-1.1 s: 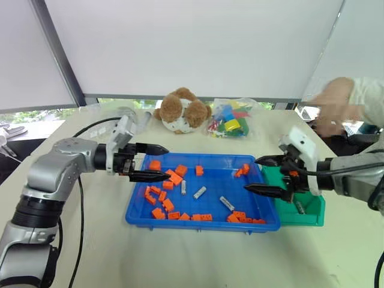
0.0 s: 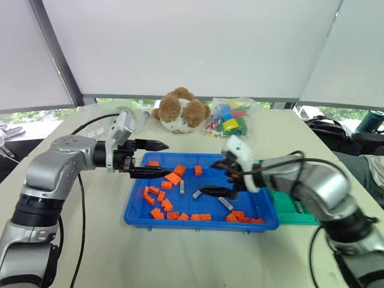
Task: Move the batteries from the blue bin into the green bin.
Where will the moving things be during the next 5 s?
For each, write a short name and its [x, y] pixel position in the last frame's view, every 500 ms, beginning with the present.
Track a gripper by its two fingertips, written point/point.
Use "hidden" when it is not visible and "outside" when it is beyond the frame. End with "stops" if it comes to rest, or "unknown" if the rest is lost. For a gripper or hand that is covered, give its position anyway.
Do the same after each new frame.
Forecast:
gray cylindrical battery: [183, 187] [183, 187] [182, 187] [198, 168] hidden hidden hidden [289, 203] [289, 203] hidden [292, 205]
gray cylindrical battery: [200, 192] hidden hidden [200, 192] [199, 192] [197, 192] [196, 192] [196, 192] [198, 189] [237, 185] [277, 187]
right gripper: [210, 166]/[199, 189] [187, 171]/[177, 190] [178, 178]/[174, 192] [196, 166]/[196, 172] [208, 163]/[203, 172] [210, 172]/[200, 185] [209, 179]/[196, 196] [196, 182]/[187, 201] [195, 187]/[191, 194] [236, 171]/[227, 182] [278, 158]/[262, 178]

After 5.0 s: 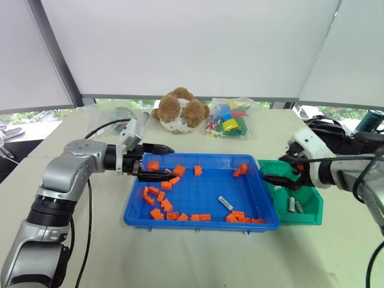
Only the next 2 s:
gray cylindrical battery: [226, 203] [226, 203] [228, 193] [257, 177] [289, 173]
right gripper: [278, 158]/[262, 178] [241, 177]/[229, 196] [227, 185]/[222, 197] [255, 173]/[253, 178] [287, 170]/[284, 175]

